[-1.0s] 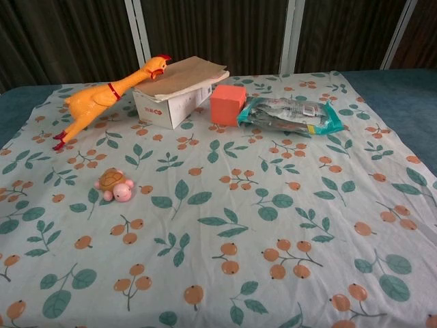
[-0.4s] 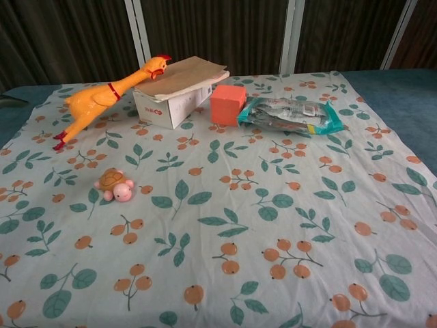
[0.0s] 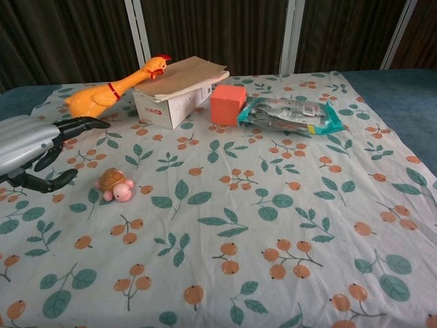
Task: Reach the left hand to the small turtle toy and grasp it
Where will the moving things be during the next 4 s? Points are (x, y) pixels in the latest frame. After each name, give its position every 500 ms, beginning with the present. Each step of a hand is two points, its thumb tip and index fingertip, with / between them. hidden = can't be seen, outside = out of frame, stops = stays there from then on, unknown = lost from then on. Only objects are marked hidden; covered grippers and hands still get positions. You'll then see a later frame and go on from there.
five-fingered robot hand: (76, 171)/(110, 126) (94, 189)/(124, 161) (103, 191)/(129, 169) (108, 191)/(124, 180) (109, 185)/(121, 177) (107, 187)/(123, 176) (103, 187)/(130, 164) (105, 180)/(119, 168) (105, 181)/(126, 160)

